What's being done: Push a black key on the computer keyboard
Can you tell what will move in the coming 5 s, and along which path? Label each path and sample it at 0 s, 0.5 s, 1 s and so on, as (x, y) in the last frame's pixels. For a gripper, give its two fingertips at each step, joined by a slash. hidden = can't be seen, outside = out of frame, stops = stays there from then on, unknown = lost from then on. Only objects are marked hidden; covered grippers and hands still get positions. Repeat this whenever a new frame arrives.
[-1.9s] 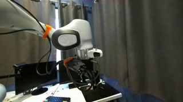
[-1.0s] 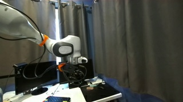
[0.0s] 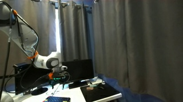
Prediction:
gripper: (63, 87)/(54, 88) (63, 87)/(54, 88) (61, 89)/(53, 90) (59, 92)/(56, 92) (59, 94)/(59, 94) (58, 96)/(58, 96) (58, 96)/(58, 96) (60, 97)/(60, 97) stops

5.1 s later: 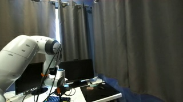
gripper: (61, 97)/(60, 97) (60, 98)/(60, 98) (60, 98)/(60, 98) (60, 98)/(60, 98) (60, 98)/(60, 98) (60, 98)/(60, 98) (61, 97)/(61, 97) (62, 95)/(61, 95) (64, 90)/(59, 91) (66, 82)/(58, 83) (66, 76)/(57, 78)

